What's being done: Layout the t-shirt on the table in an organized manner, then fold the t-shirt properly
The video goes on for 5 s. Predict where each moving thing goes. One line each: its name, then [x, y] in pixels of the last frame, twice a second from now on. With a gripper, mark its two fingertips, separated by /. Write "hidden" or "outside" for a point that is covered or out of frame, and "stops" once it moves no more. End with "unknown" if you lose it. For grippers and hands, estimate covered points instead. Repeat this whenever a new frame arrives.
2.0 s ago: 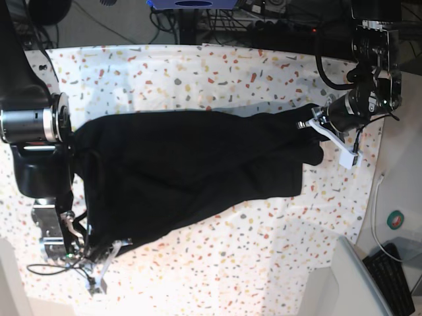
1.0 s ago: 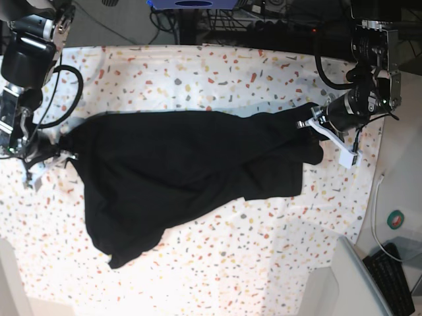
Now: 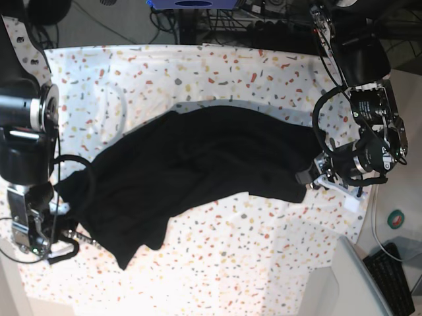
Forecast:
black t-shirt: [185, 171] [188, 185] [186, 186] [185, 184] [183, 181] [175, 177] [169, 173] stops
robot's left gripper: [302, 179]/[301, 180] [312, 165]/[311, 166] [314, 159]/[313, 159] [316, 153]/[315, 154] [317, 152]/[316, 153] [318, 162]/[317, 163] [298, 153]/[297, 153] [297, 154]/[296, 154] [297, 154]/[296, 154] [298, 149]/[296, 149] [297, 145]/[296, 145]
robot's right gripper: [70, 223]/[68, 222] [83, 241]/[63, 232] [115, 182]/[95, 173] [115, 188]/[96, 179] [104, 170]/[103, 170] [87, 189]/[86, 188] [67, 201]/[58, 196] [74, 161]/[62, 152] [83, 146]/[69, 136] [89, 157]/[63, 140] [78, 139]/[77, 138]

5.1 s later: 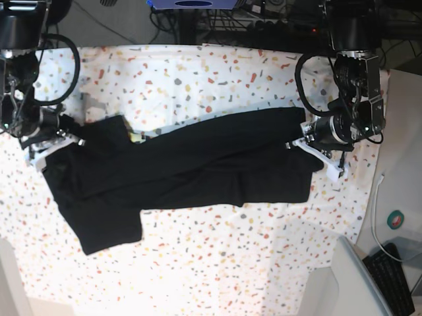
black t-shirt: [169, 170] [169, 164] [169, 159] [168, 159] [162, 160] [167, 145] [168, 142] [168, 142] [164, 142] [156, 192] [147, 276]
robot's left gripper: [298, 147]/[297, 147] [300, 133]/[295, 134] [320, 115]/[286, 120] [301, 112]/[272, 118] [288, 143]/[288, 143] [276, 108]/[276, 108] [276, 105]/[275, 105] [275, 106]/[275, 106] [275, 99]/[275, 99] [258, 192]/[257, 192] outside
robot's right gripper: [73, 138]/[72, 138] [79, 106]/[78, 106] [77, 100]/[76, 100] [77, 102]/[76, 102] [55, 120]/[54, 120] [71, 74]/[70, 73] [50, 105]/[33, 90] [77, 95]/[57, 85] [58, 89]/[57, 88] [30, 170]/[29, 169] outside

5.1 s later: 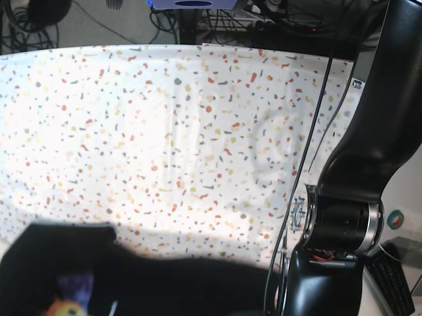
black t-shirt: [145, 293] [144, 248] [144, 203] [142, 196] [141, 189] [137, 187] [133, 186] [129, 184] [129, 183] [130, 183] [134, 184]
robot's left gripper: outside [236, 263]/[236, 264] [254, 158]/[254, 158] [256, 138]/[256, 138] [302, 148]/[261, 149] [257, 169]/[257, 169] [234, 183]/[233, 183] [348, 120]/[341, 123] [383, 92]/[367, 98] [381, 92]/[365, 98] [369, 94]/[353, 99]
robot's right gripper: outside outside [19, 136]/[18, 135] [28, 107]/[27, 107] [6, 125]/outside [36, 148]/[36, 148] [21, 146]/[21, 146] [165, 122]/[146, 128] [237, 124]/[207, 132] [232, 133]/[214, 139] [235, 157]/[234, 157]

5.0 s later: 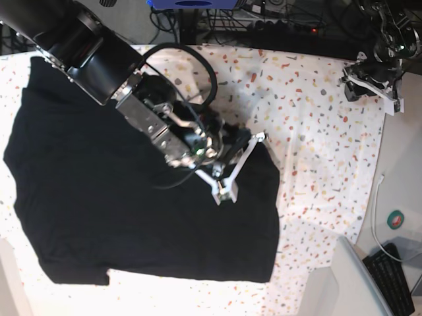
robot's left gripper: [369, 94]/[353, 99] [346, 108]/[328, 110] [272, 125]/[252, 125] [309, 118]/[309, 118] [330, 190]/[330, 190] [336, 266]/[336, 266] [305, 162]/[305, 162] [316, 246]/[316, 246] [302, 190]/[302, 190] stops
robot's right gripper: [235, 157]/[234, 157] [196, 167]/[195, 167] [200, 179]/[186, 178] [101, 154]/[101, 154] [63, 208]/[63, 208] outside [30, 179]/[30, 179] outside [6, 178]/[6, 178] [7, 171]/[7, 171] [7, 174]/[7, 174]

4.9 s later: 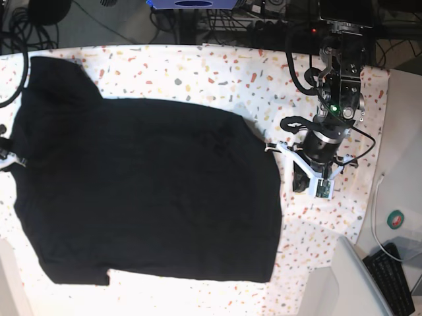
black t-shirt: [135, 184] [135, 184] [135, 184] [135, 184] [135, 184] [135, 184] [135, 184] [137, 187] [136, 189] [130, 184] [129, 168]
robot's left gripper: [300, 190]/[300, 190] [303, 207]/[302, 207] [295, 214]/[295, 214] [311, 269]/[310, 269] [297, 188]/[296, 188] [296, 193]/[296, 193] [292, 112]/[291, 112] [279, 128]/[259, 129] [268, 138]/[249, 138] [329, 130]/[310, 131] [310, 107]/[292, 108]
robot's right gripper: [7, 172]/[7, 172] [6, 184]/[5, 184] outside outside [4, 145]/[4, 145] outside [65, 131]/[64, 131] [108, 149]/[93, 150] [86, 164]/[85, 164] [73, 147]/[71, 147] [112, 156]/[99, 158]

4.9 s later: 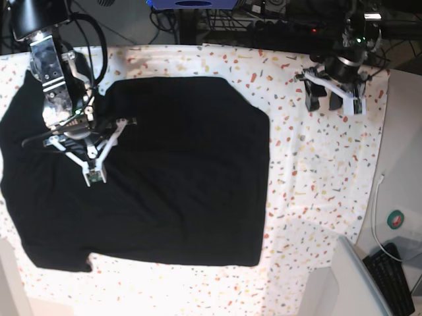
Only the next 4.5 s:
black t-shirt: [129, 169] [128, 167] [126, 170] [126, 180] [131, 180] [131, 178] [133, 171] [135, 162] [138, 165] [142, 176]
robot's left gripper: [330, 106]/[311, 108] [238, 134]/[238, 134] [266, 167]/[266, 167] [245, 204]/[245, 204] [291, 116]/[270, 123] [252, 126]/[243, 128] [251, 124]/[250, 124] [257, 106]/[257, 107] [269, 100]/[268, 100] [255, 151]/[255, 151]
robot's right gripper: [109, 151]/[97, 153] [30, 156]/[30, 156] [17, 161]/[17, 161] [20, 193]/[20, 193] [55, 177]/[31, 177] [16, 145]/outside [23, 114]/[1, 108] [27, 93]/[27, 93] [18, 87]/[18, 87] [28, 150]/[27, 150]

